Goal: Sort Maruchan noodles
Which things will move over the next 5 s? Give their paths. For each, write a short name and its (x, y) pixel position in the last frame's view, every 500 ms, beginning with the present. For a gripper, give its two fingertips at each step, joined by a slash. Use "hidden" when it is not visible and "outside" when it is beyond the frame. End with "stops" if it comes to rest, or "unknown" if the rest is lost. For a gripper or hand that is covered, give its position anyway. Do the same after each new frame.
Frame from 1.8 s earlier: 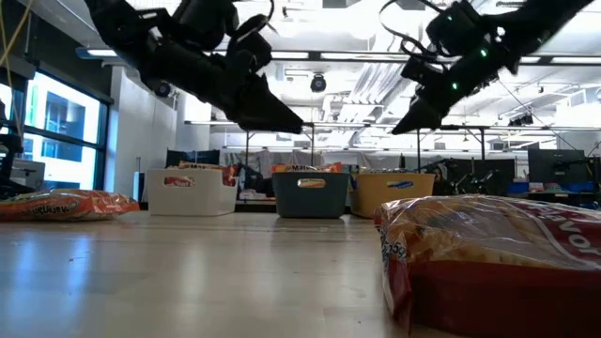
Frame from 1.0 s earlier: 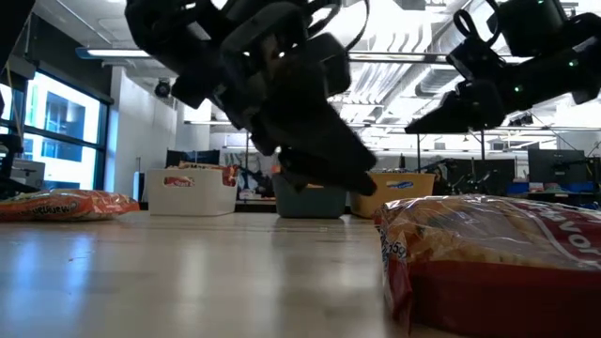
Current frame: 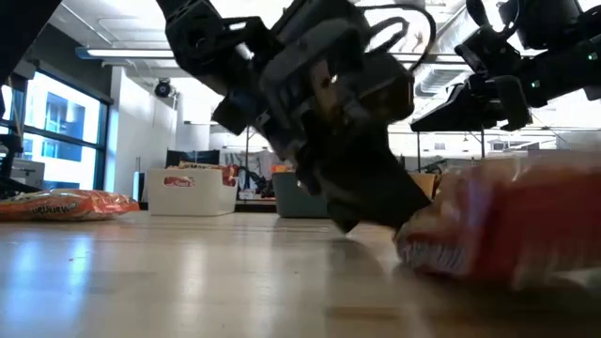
red and yellow roast beef ramen packet: (516, 223) (471, 242) (375, 223) (316, 217) (311, 223) (317, 223) (322, 215) (310, 194) (300, 172) (301, 156) (304, 163)
robot's left gripper: (441, 240)/(441, 240) (362, 216)/(362, 216) (304, 189)/(304, 189) (271, 117)/(271, 117) (279, 149)/(281, 146) (311, 188)/(312, 177) (341, 217)/(340, 215) (323, 205)/(323, 205) (320, 105)/(320, 105) (314, 86)/(314, 86) (312, 85)/(312, 85)
robot's right gripper: (411, 127)/(411, 127) (415, 121)/(415, 121) (425, 123)/(425, 123) (403, 142)/(397, 159) (350, 187)/(351, 216) (349, 190)/(349, 213) (349, 191)/(349, 214) (350, 163)/(347, 190) (365, 140)/(367, 167) (345, 159)/(344, 176) (297, 189)/(312, 198)

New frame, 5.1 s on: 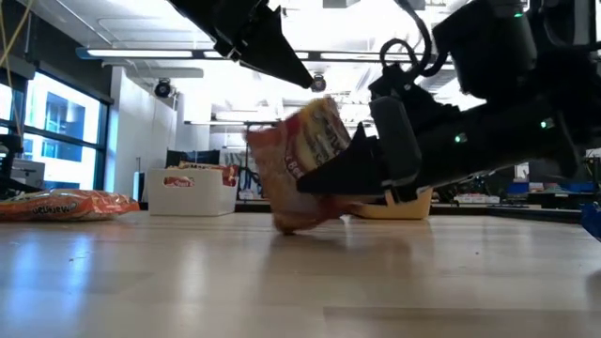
red and yellow roast beef ramen packet: (304, 164) (297, 156) (310, 141) (303, 129) (296, 122) (290, 117) (280, 104) (279, 89) (294, 69) (309, 49) (309, 50)
robot's left gripper: (312, 83)/(312, 83) (296, 86)/(296, 86) (280, 78)/(278, 73) (280, 74)/(280, 72) (286, 96)/(285, 91) (290, 97)/(290, 96) (276, 89)/(276, 89) (282, 54)/(282, 53) (306, 71)/(307, 68) (287, 39)/(287, 36) (288, 36)/(288, 34)
robot's right gripper: (300, 188)/(312, 194) (304, 180)/(307, 181) (331, 163)/(330, 162) (330, 148)/(328, 147) (320, 139)/(318, 140) (318, 134)/(314, 134) (383, 118)/(375, 112) (402, 84)/(386, 102) (392, 97)/(378, 111) (357, 49)/(345, 72) (327, 54)/(324, 70)

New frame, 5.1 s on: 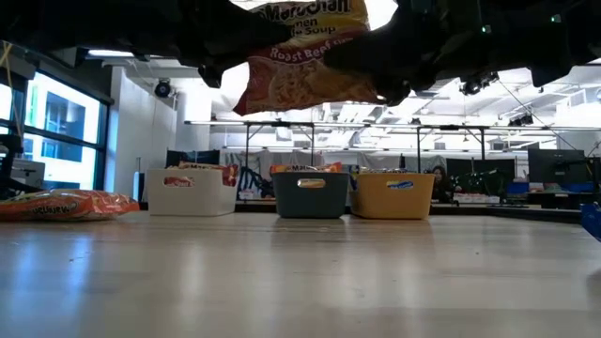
red and yellow roast beef ramen packet: (309, 50) (309, 67) (296, 78) (284, 86) (279, 79) (275, 73) (234, 90) (201, 108) (195, 130) (191, 155) (189, 167)
robot's left gripper: (288, 37)/(288, 34) (273, 64)/(273, 53) (251, 12)/outside (279, 37)/(277, 17) (283, 59)/(278, 50) (276, 60)/(273, 58) (235, 90)/(231, 90) (203, 92)/(200, 93) (203, 119)/(200, 119) (191, 147)/(188, 148) (191, 154)/(188, 154)
robot's right gripper: (326, 59)/(325, 71) (328, 72)/(327, 80) (325, 91)/(324, 96) (305, 89)/(304, 92) (300, 81)/(299, 85) (297, 79)/(297, 82) (302, 96)/(305, 98) (320, 131)/(320, 128) (322, 133)/(321, 132) stops

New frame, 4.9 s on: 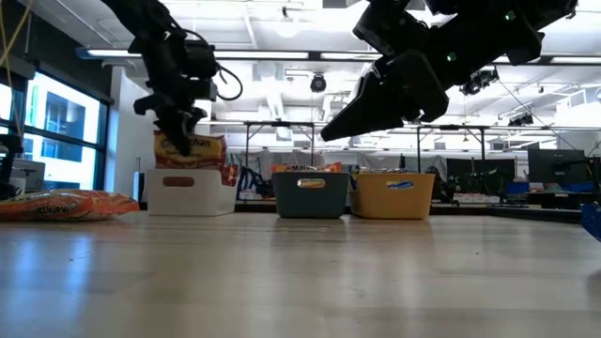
red and yellow roast beef ramen packet: (190, 164) (186, 178) (186, 180) stops
robot's left gripper: (191, 154)/(188, 154) (188, 169)/(185, 169) (187, 172)/(185, 172) (188, 172)/(186, 172) (188, 172)/(185, 173) (187, 157)/(182, 160) (195, 136)/(195, 136) (192, 152)/(192, 152) (179, 159)/(179, 159) (197, 127)/(197, 127) (148, 152)/(147, 150)
robot's right gripper: (323, 136)/(323, 135) (323, 137)/(323, 136) (323, 137)/(323, 136) (324, 137)/(323, 136) (324, 137)/(323, 136) (322, 139)/(322, 138) (324, 141)/(323, 140) (321, 146)/(321, 145) (319, 151)/(319, 150) (325, 163)/(325, 161) (333, 151)/(333, 151)

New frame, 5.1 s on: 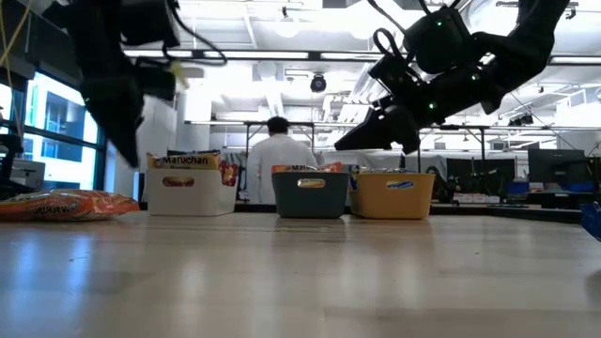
orange Maruchan ramen packet: (307, 190) (307, 190) (307, 190) (307, 190) (307, 190) (308, 189) (311, 186) (314, 180) stops
robot's left gripper: (138, 164)/(137, 164) (91, 194)/(86, 199) (256, 142)/(265, 134) (271, 176)/(287, 169) (281, 181)/(295, 175) (292, 181)/(292, 181) (301, 160)/(301, 160) (307, 152)/(307, 152) stops
robot's right gripper: (335, 147)/(335, 147) (338, 144)/(338, 144) (339, 142)/(339, 142) (335, 131)/(335, 131) (336, 133)/(336, 133) (336, 134)/(336, 134) (338, 135)/(338, 135) (335, 146)/(335, 147) (333, 148)/(331, 150) (330, 165)/(327, 169) (329, 175)/(328, 179)

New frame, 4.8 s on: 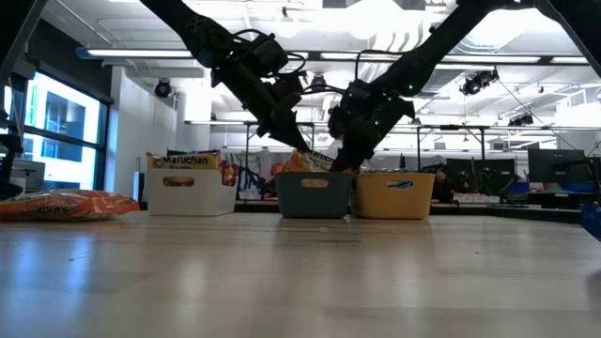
orange Maruchan ramen packet: (314, 177) (314, 177) (307, 173) (304, 178) (303, 183) (302, 184) (302, 187) stops
robot's left gripper: (305, 149)/(305, 149) (305, 149)/(305, 149) (294, 147)/(294, 147) (280, 160)/(282, 160) (268, 154)/(273, 155) (269, 155)/(271, 156) (268, 155)/(271, 156) (269, 155)/(271, 155) (203, 148)/(205, 147) (111, 158)/(113, 163) (82, 195)/(76, 215)
robot's right gripper: (330, 175)/(328, 180) (328, 176)/(327, 177) (322, 167)/(322, 166) (316, 169)/(316, 168) (315, 175)/(315, 174) (318, 177)/(317, 173) (316, 174)/(315, 168) (322, 164)/(322, 157) (344, 134)/(344, 133) (357, 125)/(357, 125) (357, 125)/(357, 125)

